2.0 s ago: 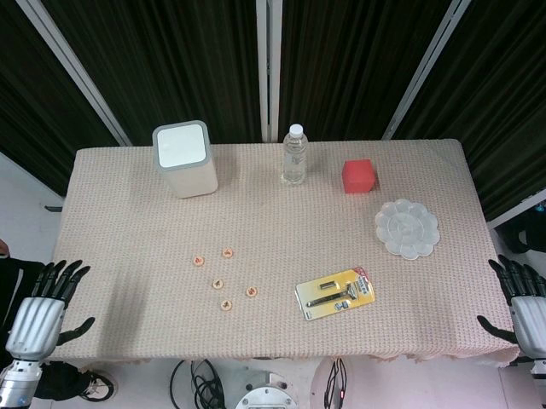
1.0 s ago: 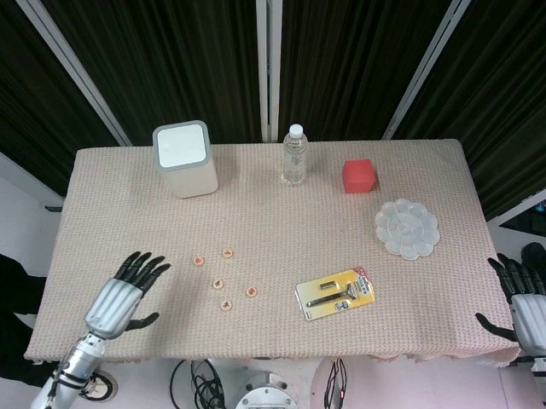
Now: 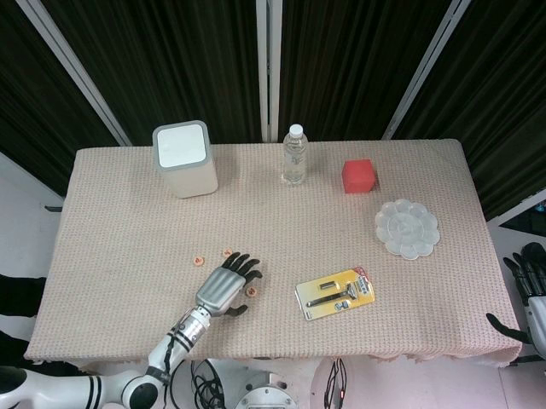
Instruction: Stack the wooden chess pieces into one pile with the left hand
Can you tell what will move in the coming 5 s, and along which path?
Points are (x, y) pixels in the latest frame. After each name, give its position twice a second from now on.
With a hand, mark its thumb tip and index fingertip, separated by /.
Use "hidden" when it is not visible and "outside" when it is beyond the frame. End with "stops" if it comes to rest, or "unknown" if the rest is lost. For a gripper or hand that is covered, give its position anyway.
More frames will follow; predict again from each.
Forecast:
round wooden chess piece with red character: (251, 291) (251, 291) (251, 294) (251, 295) (242, 279) (207, 261) (200, 259) (198, 260) (198, 260) hidden hidden
left robot hand: (247, 307)/(261, 276) (246, 301)/(253, 283) (247, 299)/(251, 287) (249, 301)/(253, 289) (240, 285)/(244, 273) (206, 267)/(209, 255) (199, 266)/(200, 254) (197, 266)/(200, 255) (200, 267)/(205, 250) (211, 282)/(219, 262) (215, 294)/(225, 276)

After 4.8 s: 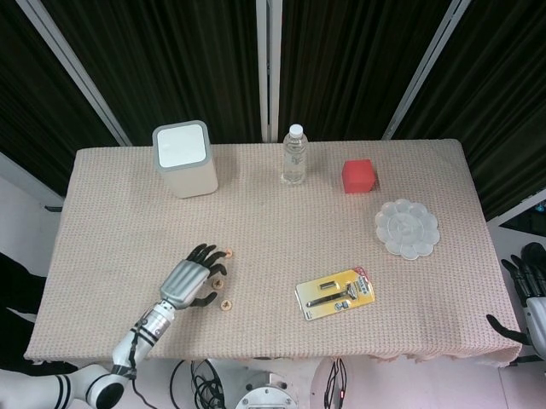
round wooden chess piece with black character: (218, 284) (218, 284) (217, 285) (216, 286) (215, 276) (203, 263) (196, 260) stops
left robot hand: (216, 293)/(225, 274) (215, 295)/(224, 278) (216, 293)/(221, 280) (217, 293)/(220, 282) (215, 283)/(219, 271) (205, 269)/(207, 258) (198, 266)/(200, 255) (197, 266)/(199, 255) (198, 264)/(200, 254) (197, 265)/(202, 253) (207, 267)/(213, 252)

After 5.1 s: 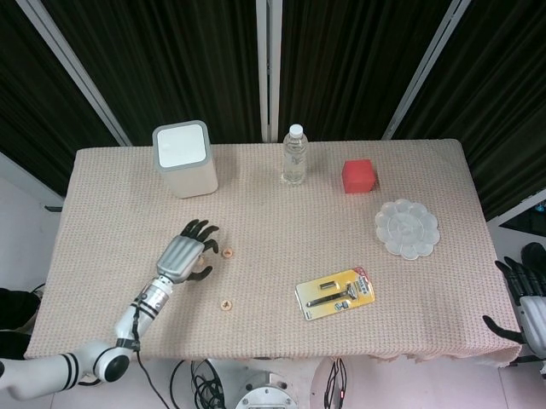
round wooden chess piece with red character: (228, 253) (228, 253) (228, 253) (227, 253) (225, 254) (217, 252) (203, 258) (198, 258) stops
left robot hand: (211, 268)/(217, 252) (221, 266)/(227, 248) (224, 263)/(229, 245) (226, 260)/(229, 247) (225, 260)/(227, 248) (216, 258)/(218, 246) (202, 265)/(204, 253) (198, 264)/(198, 252) (196, 263)/(198, 249) (203, 271)/(209, 253) (221, 310)/(232, 291)

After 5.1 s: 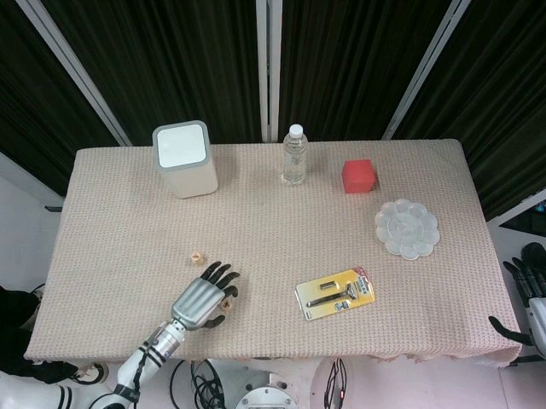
round wooden chess piece with black character: (226, 305) (226, 305) (226, 305) (226, 306) (218, 290) (200, 265) (200, 256) (197, 255) stops
left robot hand: (224, 316)/(235, 297) (225, 316)/(235, 298) (224, 313)/(230, 297) (224, 312)/(228, 299) (215, 296)/(219, 284) (200, 271)/(200, 258) (200, 262)/(201, 250) (196, 261)/(198, 250) (193, 262)/(195, 249) stops

